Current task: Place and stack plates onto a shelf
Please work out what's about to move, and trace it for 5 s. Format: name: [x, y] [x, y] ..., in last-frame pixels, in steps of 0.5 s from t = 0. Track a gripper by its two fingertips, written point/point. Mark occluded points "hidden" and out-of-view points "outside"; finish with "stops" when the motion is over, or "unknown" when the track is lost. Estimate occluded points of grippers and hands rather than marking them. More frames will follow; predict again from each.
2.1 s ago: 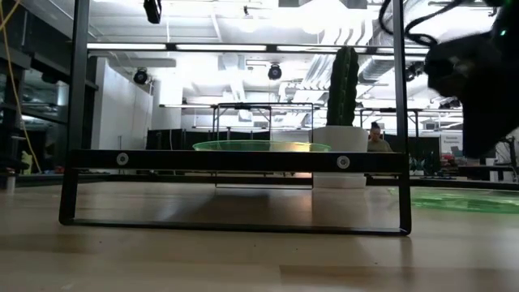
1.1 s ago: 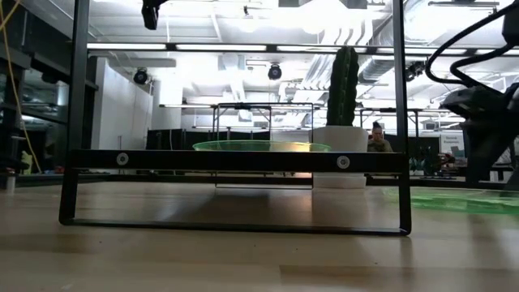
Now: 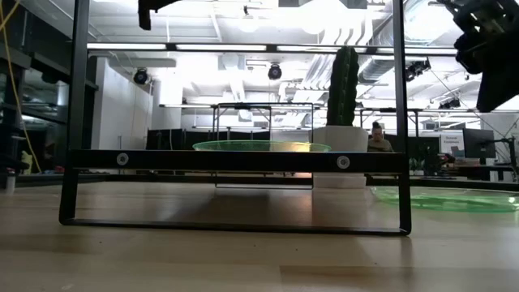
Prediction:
translucent green plate: [447, 199] [447, 199] [447, 199] [432, 198] [398, 174] [408, 127] [429, 193] [428, 194] [428, 194] [427, 194] [407, 193]
robot's right gripper: [481, 109]/[481, 109] [455, 165]/[470, 175] [429, 178]/[448, 198] [443, 199]/[445, 201] [425, 160]/[425, 160] [430, 126]/[430, 126] [415, 90]/[415, 90] [427, 144]/[441, 151] [421, 178]/[442, 192] [423, 191]/[434, 198] [428, 193]/[429, 193]

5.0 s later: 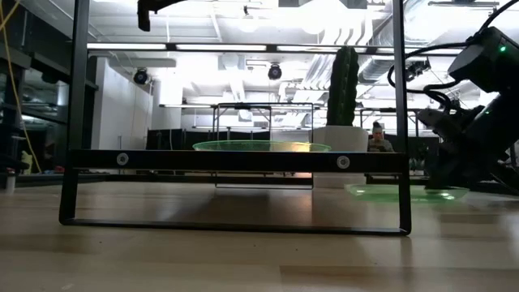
translucent green plate: [407, 193] [391, 161] [375, 129] [358, 97] [304, 94] [272, 134] [264, 139] [255, 145] stops
robot's left gripper: outside outside outside outside outside outside outside outside outside [194, 6]/outside [183, 33]/[183, 33]
robot's right gripper: [428, 193]/[429, 193] [417, 169]/[417, 169] [409, 145]/[409, 145] [385, 111]/[385, 111] [335, 91]/[335, 91] [309, 115]/[309, 115] [304, 131]/[304, 131] [291, 93]/[302, 105] [358, 81]/[370, 97] [365, 42]/[366, 52] [367, 42]/[367, 43]

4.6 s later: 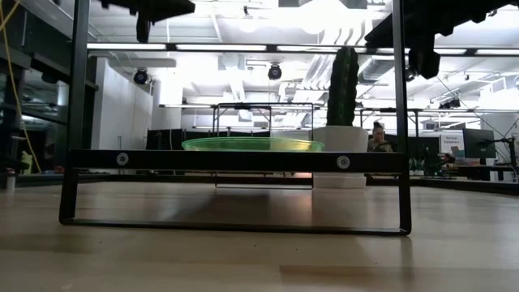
robot's left gripper: [195, 9]/[196, 7] [177, 39]/[177, 39] [149, 45]/[149, 45] [140, 44]/[140, 44] [140, 45]/[140, 45] [140, 79]/[140, 79] [138, 94]/[138, 94] [138, 94]/[138, 94] [138, 94]/[138, 94] [138, 93]/[138, 93] [137, 79]/[137, 79]
robot's right gripper: [366, 40]/[366, 43] [367, 41]/[367, 42] [369, 27]/[369, 27] [371, 23]/[371, 23] [392, 11]/[392, 11] [407, 22]/[407, 22] [408, 21]/[408, 21] [403, 38]/[403, 38] [397, 46]/[397, 46] [401, 35]/[401, 35] [413, 67]/[413, 67]

